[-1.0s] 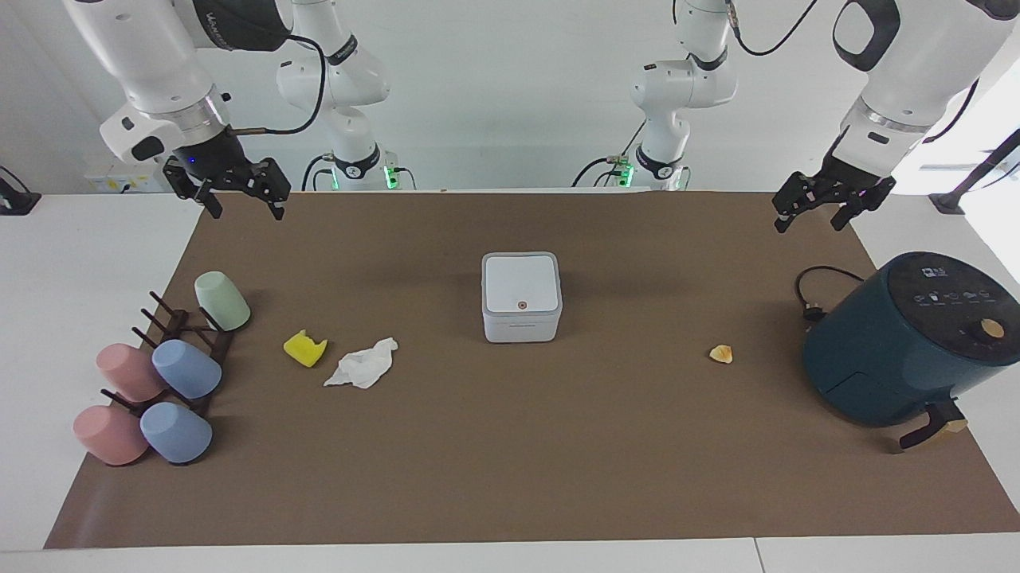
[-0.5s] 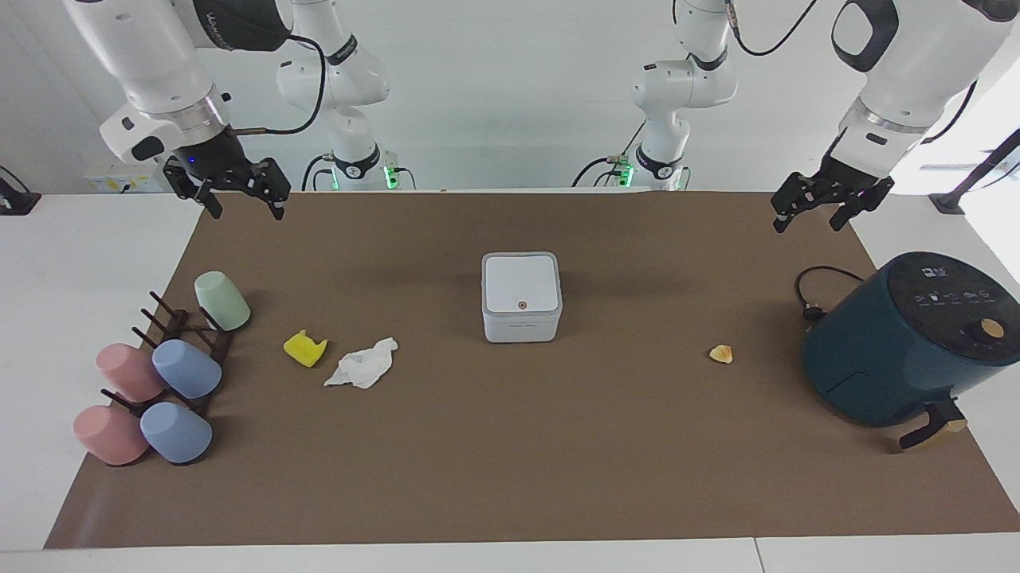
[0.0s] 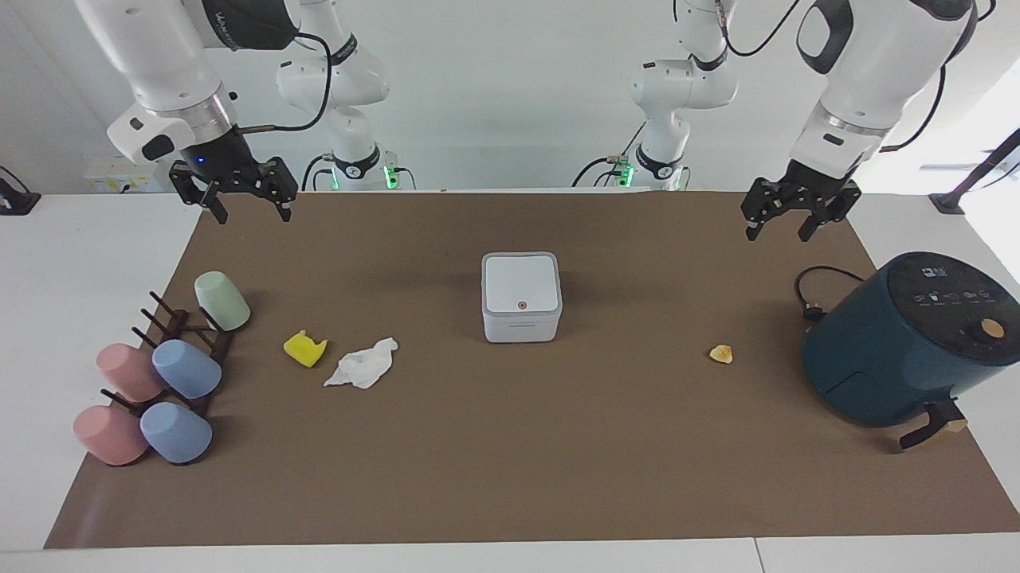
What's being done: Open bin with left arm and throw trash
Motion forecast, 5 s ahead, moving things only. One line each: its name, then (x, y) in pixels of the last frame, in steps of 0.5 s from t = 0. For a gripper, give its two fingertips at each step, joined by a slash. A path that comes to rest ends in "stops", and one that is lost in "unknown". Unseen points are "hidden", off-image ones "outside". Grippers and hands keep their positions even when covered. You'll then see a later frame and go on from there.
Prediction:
crumpled white tissue: (362, 364) (362, 364) (362, 364) (362, 364) (363, 365) (396, 348) (461, 313) (524, 285) stops
small orange peel piece: (722, 353) (722, 353) (722, 353) (722, 353) (722, 353) (722, 353) (722, 353) (722, 353) (722, 353) (713, 341) (657, 303)
robot's left gripper: (756, 235)/(808, 235) (663, 269)/(665, 270) (537, 306)/(537, 306) (523, 312)/(524, 312) (536, 285)/(537, 286) (603, 244)/(604, 245) (693, 277)/(716, 277) (716, 335)/(761, 332) (704, 361)/(735, 359) (719, 348)/(726, 348) (647, 304)/(651, 304)
robot's right gripper: (226, 219)/(285, 217) (276, 296)/(332, 293) (327, 339)/(374, 341) (343, 368)/(386, 371) (355, 372)/(377, 373) (375, 362)/(377, 363) (463, 319)/(465, 320) (525, 290)/(527, 290) (508, 291)/(532, 297) (419, 300)/(467, 307) (320, 330)/(366, 331)

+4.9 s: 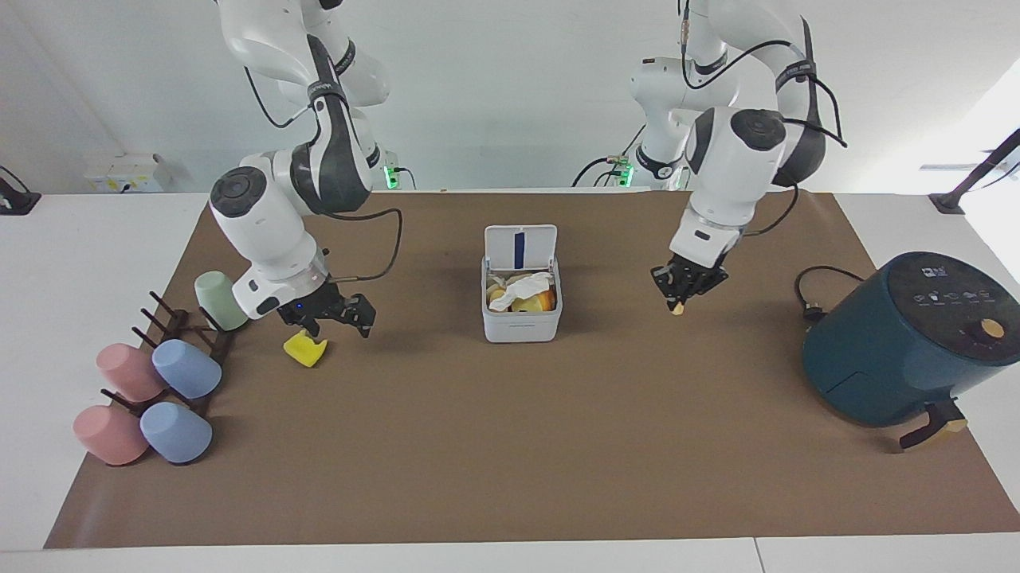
yellow sponge scrap: (304, 349) (304, 349) (304, 351) (300, 354) (343, 332) (404, 311) (483, 298) (522, 287) (521, 282) (535, 282) (535, 282)
small orange peel piece: (677, 307) (552, 282) (526, 295) (527, 295) (533, 287) (539, 282) (544, 284) (547, 286) (547, 286) hidden hidden
robot's left gripper: (671, 309)/(675, 309) (543, 284)/(547, 284) (519, 304)/(522, 304) (514, 301)/(525, 302) (519, 261)/(564, 261) (603, 260)/(649, 255) (712, 263)/(761, 261) (760, 227)/(812, 226) (790, 213)/(845, 212) (783, 213)/(838, 212) (783, 210)/(837, 210)
robot's right gripper: (319, 334)/(365, 334) (289, 344)/(336, 343) (292, 355)/(335, 352) (301, 356)/(309, 356) (303, 343)/(305, 343) (439, 299)/(441, 299) (533, 289)/(535, 289) (521, 287)/(523, 287) (505, 276)/(537, 281) (464, 269)/(512, 277) (295, 264)/(351, 269)

